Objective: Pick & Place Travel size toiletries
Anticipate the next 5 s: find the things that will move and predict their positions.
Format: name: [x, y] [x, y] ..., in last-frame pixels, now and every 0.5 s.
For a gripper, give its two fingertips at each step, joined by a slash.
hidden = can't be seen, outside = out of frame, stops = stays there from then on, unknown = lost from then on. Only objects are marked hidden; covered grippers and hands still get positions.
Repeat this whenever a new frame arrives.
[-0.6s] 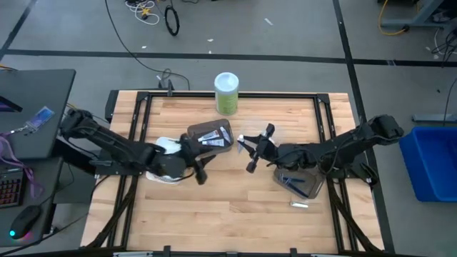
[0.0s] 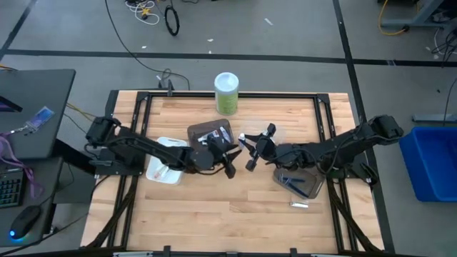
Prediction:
small toothpaste tube: [241, 143] [236, 142] [231, 142] hidden [212, 139] [208, 139] stops
gray container with blue razors: [299, 176] [299, 176] [299, 176] [299, 176] [299, 176] [299, 176] [300, 173] [300, 166] [300, 162] stops
robot's left gripper: [238, 145]/[241, 150] [241, 142]/[243, 145] [227, 141]/[227, 141] [206, 135]/[206, 135] [205, 135]/[207, 137] [207, 135]/[210, 139] [216, 129]/[219, 133] [216, 130]/[219, 135] [216, 130]/[219, 134] [217, 128]/[220, 132] [220, 128]/[223, 132]
robot's right gripper: [239, 140]/[241, 136] [239, 138]/[242, 134] [240, 143]/[244, 135] [240, 144]/[245, 135] [241, 145]/[245, 138] [246, 179]/[247, 171] [285, 202]/[286, 196] [293, 193]/[295, 188] [294, 202]/[294, 194] [296, 208]/[296, 199] [294, 205]/[294, 202]

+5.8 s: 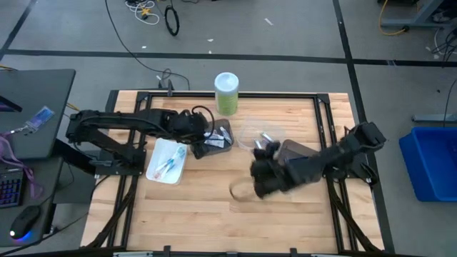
robot's left gripper: [205, 133]/[208, 138] [205, 132]/[207, 137] [196, 130]/[198, 135] [167, 117]/[170, 122] [164, 125]/[165, 130] [171, 131]/[172, 136] [176, 133]/[178, 138] [179, 147]/[179, 153] [180, 152]/[179, 158] stops
robot's right gripper: [255, 152]/[255, 149] [255, 137]/[258, 132] [255, 141]/[258, 134] [269, 148]/[268, 142] [283, 146]/[283, 142] [289, 148]/[289, 146] [289, 153]/[289, 153] [285, 155]/[285, 155] stops

